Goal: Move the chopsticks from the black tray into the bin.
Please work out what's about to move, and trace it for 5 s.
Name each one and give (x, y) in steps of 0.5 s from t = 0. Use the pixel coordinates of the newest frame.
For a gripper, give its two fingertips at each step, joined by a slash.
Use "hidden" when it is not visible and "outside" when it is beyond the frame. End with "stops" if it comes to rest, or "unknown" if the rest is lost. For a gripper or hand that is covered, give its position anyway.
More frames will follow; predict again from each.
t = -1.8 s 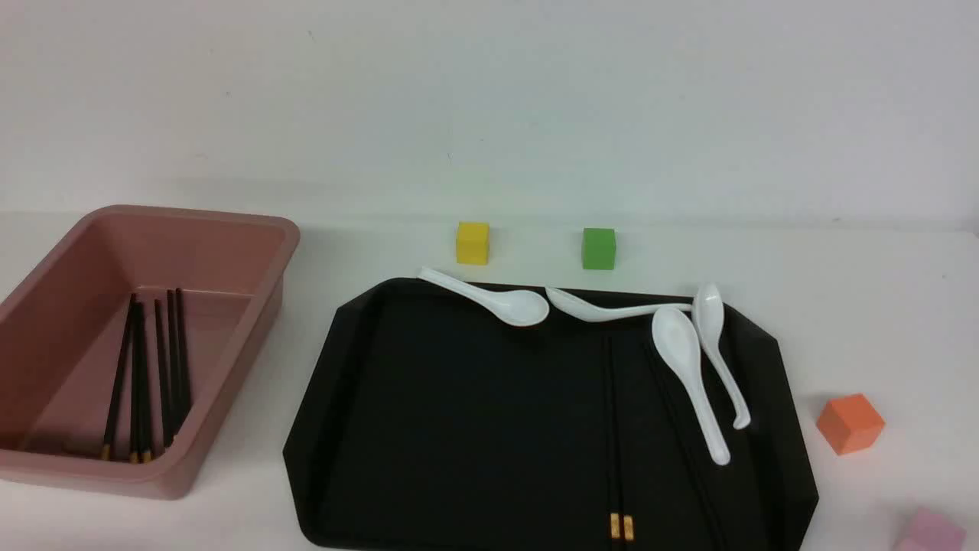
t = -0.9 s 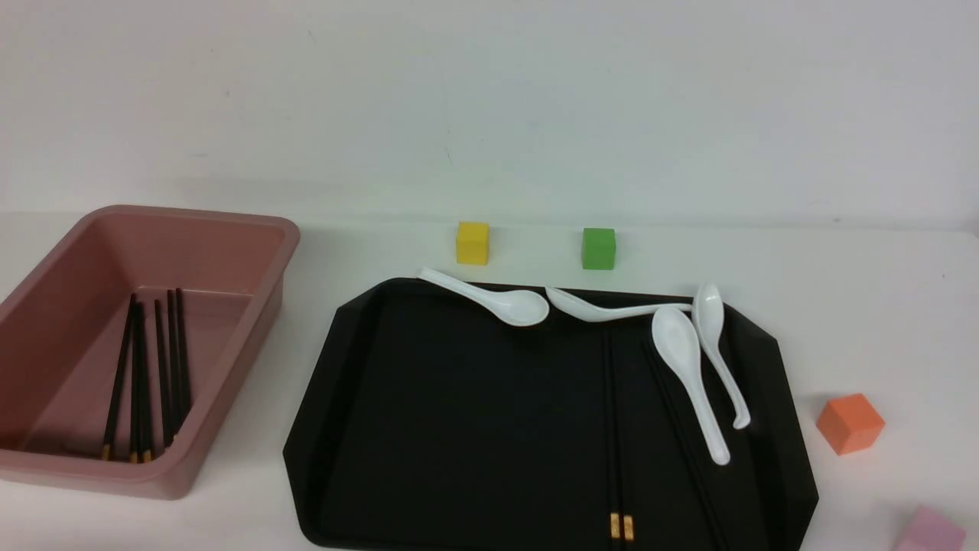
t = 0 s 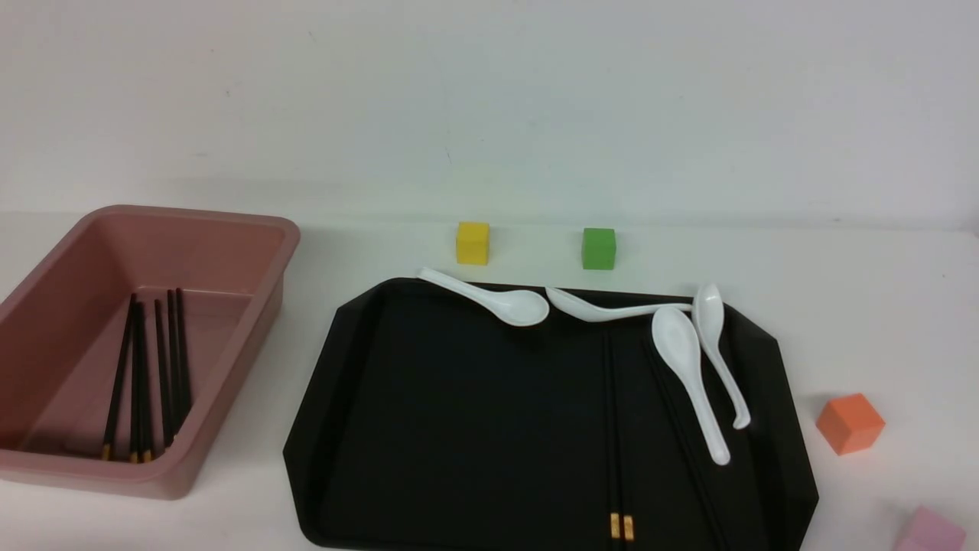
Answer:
black chopstick with gold band: (612, 439) (612, 439) (612, 439) (612, 439) (612, 439) (612, 439) (601, 438) (465, 348) (298, 236) (165, 300) (161, 366)
black chopstick with gold band: (621, 441) (621, 441) (621, 441) (621, 441) (621, 441) (621, 441) (609, 440) (473, 349) (306, 237) (172, 299) (170, 364)
robot's right gripper: outside outside (809, 542)/(810, 543) (621, 535)/(623, 535) (618, 437)/(638, 435) (594, 480)/(652, 473) (596, 492)/(615, 490) (612, 469)/(630, 464) (330, 294)/(347, 293) (136, 320)/(155, 319) (141, 286)/(167, 285)

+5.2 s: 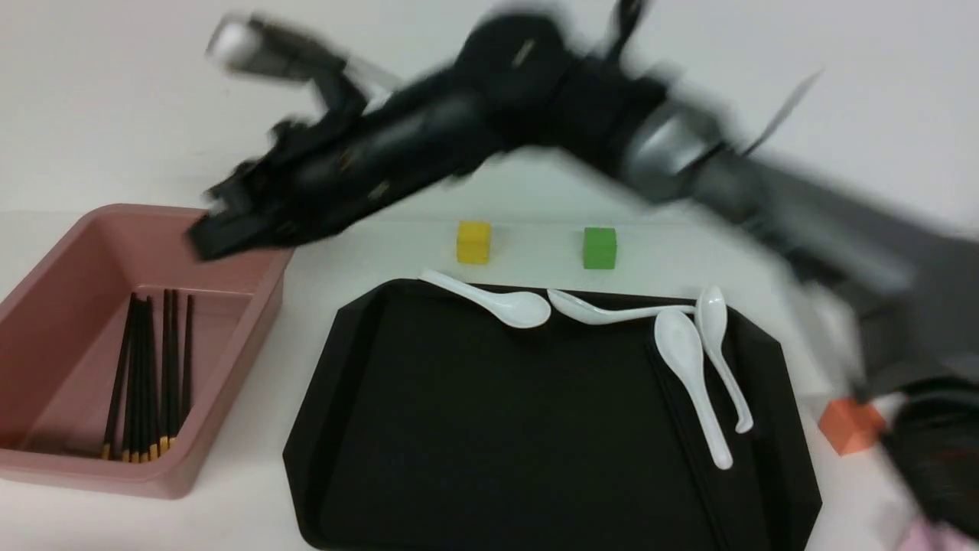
robot's right gripper: (199, 242)/(202, 242) (553, 55)/(554, 54) outside (896, 444)/(900, 440) (888, 443)/(893, 438) (896, 454)/(902, 448) outside outside outside stops

